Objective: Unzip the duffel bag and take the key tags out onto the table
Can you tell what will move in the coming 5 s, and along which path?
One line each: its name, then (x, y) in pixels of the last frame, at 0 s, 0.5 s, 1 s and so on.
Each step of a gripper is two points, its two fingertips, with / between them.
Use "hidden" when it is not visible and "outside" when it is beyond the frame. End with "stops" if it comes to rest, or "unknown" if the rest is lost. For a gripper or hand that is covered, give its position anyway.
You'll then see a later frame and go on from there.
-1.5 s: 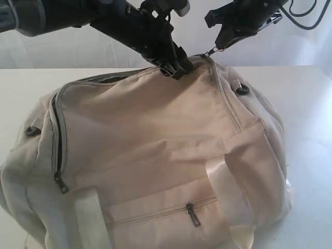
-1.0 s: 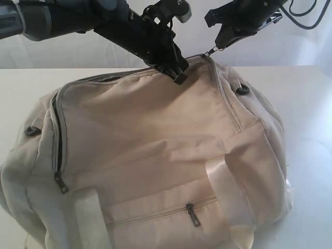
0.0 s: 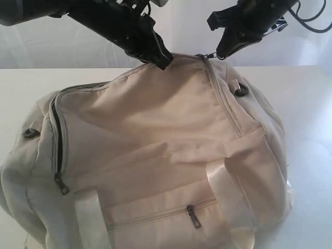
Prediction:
robot's left gripper: (103, 29)/(106, 31) (95, 28)/(98, 29) (97, 30)/(99, 31) (99, 48)/(102, 49) (104, 64)/(106, 65) (81, 48)/(83, 49) (75, 40)/(77, 40) (75, 49)/(78, 49) (86, 48)/(87, 48) (90, 82)/(92, 82) outside
robot's right gripper: (219, 56)/(220, 55) (229, 69)/(229, 69) (238, 80)/(239, 80) (242, 81)/(242, 81) (245, 79)/(246, 79) (249, 74)/(250, 74) (268, 105)/(269, 105) (276, 148)/(280, 147) (267, 87)/(301, 82) (285, 93)/(321, 87) (291, 99)/(327, 92)

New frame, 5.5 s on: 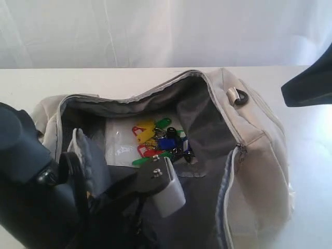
beige duffel bag: (149, 165) (149, 165) (149, 165) (149, 165) (149, 165) (149, 165) (149, 165) (149, 165) (146, 165) (124, 163) (116, 163)
bunch of colorful key tags: (162, 142) (162, 142) (162, 142) (162, 142) (162, 142) (162, 142) (162, 142) (162, 142) (161, 142) (147, 140) (137, 140)
robot's left gripper: outside (138, 210)/outside (73, 212)/(75, 214) outside outside outside outside outside outside outside outside
robot's right gripper: (283, 98)/(319, 93) (279, 96)/(315, 92) (263, 122)/(288, 120) (252, 158)/(274, 153) (193, 165)/(193, 164) (231, 236)/(231, 236) (255, 151)/(255, 151) (270, 157)/(271, 157) (270, 155)/(270, 155) (272, 158)/(272, 158) (272, 158)/(272, 158)

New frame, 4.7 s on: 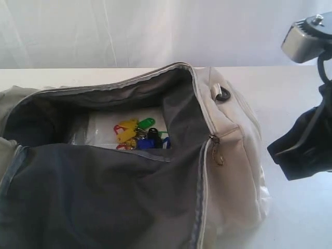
bunch of colorful key tags: (141, 139) (134, 141) (130, 143) (130, 143) (130, 143) (130, 143) (130, 143) (130, 144) (130, 144) (126, 138) (125, 127)
robot's right gripper: (272, 158)/(272, 158) (272, 157)/(272, 157) (271, 156)/(271, 156) (271, 156)/(271, 156) (259, 148)/(259, 148) (177, 128)/(177, 128) (125, 141)/(129, 138) (116, 166)/(141, 145) (128, 177)/(140, 166) (119, 151)/(129, 143) (113, 128)/(123, 121)

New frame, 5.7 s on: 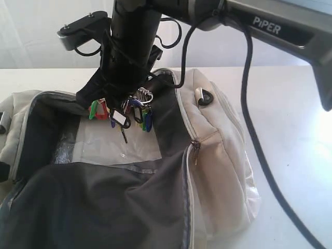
bunch of colorful key tags: (123, 110) (127, 79) (142, 48) (237, 47) (303, 90) (278, 150) (276, 168) (277, 169) stops
robot's right gripper: (110, 110)/(120, 103) (109, 74)/(121, 67) (125, 41)/(137, 33) (219, 42)/(232, 34) (318, 89)/outside (264, 146)/(276, 145) (251, 161)/(262, 160) (243, 156)/(273, 154) (288, 117)/(299, 116) (319, 122)/(319, 122) outside

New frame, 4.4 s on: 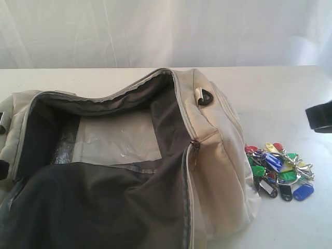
robot's right gripper: (314, 125)/(314, 125) outside outside stops

